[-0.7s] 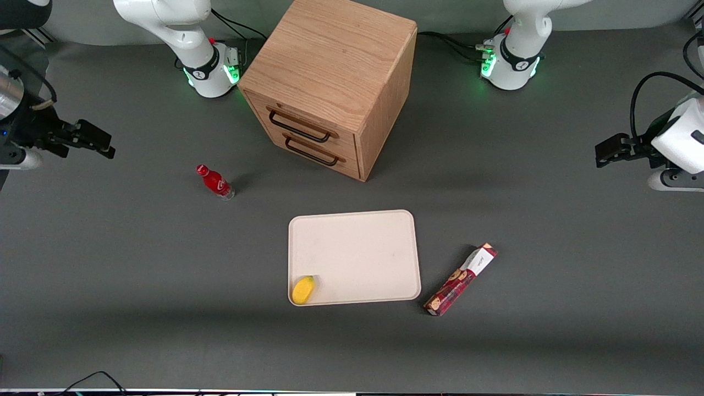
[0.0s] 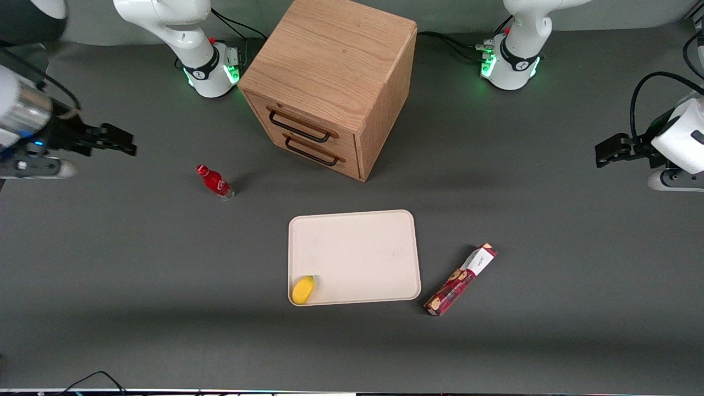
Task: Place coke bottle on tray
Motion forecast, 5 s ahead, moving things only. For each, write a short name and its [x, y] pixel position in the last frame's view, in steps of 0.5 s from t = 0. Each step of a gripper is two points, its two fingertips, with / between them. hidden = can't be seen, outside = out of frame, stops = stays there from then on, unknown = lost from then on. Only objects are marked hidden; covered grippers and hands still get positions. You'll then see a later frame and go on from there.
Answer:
red coke bottle: [216, 183] [216, 183] [216, 183] [216, 183] [218, 184] [209, 183] [194, 182] [215, 188] [275, 213] [307, 234] [305, 234]
gripper: [91, 152]/[132, 152] [176, 169]/[209, 169] [193, 173]/[222, 173] [202, 174]/[219, 173] [205, 175]/[215, 174] [200, 173]/[210, 173] [165, 163]/[178, 163] [190, 176]/[204, 176] [275, 208]/[287, 211] [299, 225]/[310, 228] [276, 223]/[306, 231]

